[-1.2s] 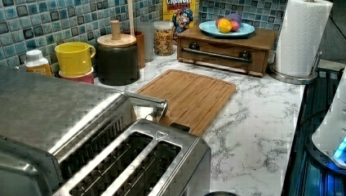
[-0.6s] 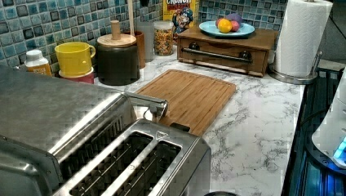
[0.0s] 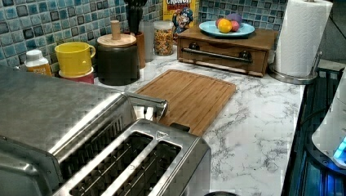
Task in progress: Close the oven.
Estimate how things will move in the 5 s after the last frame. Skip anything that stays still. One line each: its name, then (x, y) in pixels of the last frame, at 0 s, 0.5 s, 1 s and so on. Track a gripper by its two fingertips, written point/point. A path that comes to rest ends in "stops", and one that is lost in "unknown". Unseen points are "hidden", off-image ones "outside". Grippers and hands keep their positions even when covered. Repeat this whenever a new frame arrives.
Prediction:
oven door with metal handle: (106, 117) (106, 117) (106, 117) (106, 117) (106, 117) (106, 117) (106, 117) (105, 116) (105, 114) (103, 111) (96, 105)
black robot gripper: (133, 35)/(136, 32) (136, 49)/(140, 45) (137, 53)/(140, 49) (130, 65)/(133, 61) (129, 76)/(133, 73) (131, 86)/(134, 83) (132, 97)/(136, 93) (132, 98)/(136, 95) (131, 94)/(134, 91) (128, 87)/(131, 84) (110, 76)/(114, 73)

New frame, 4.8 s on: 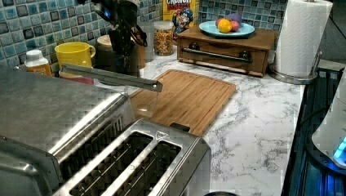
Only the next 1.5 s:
oven door with metal handle: (99, 107) (91, 104) (82, 107) (82, 107)
black robot gripper: (121, 77)/(124, 75) (96, 76)/(100, 73) (78, 86)/(82, 83) (60, 77)/(64, 75)

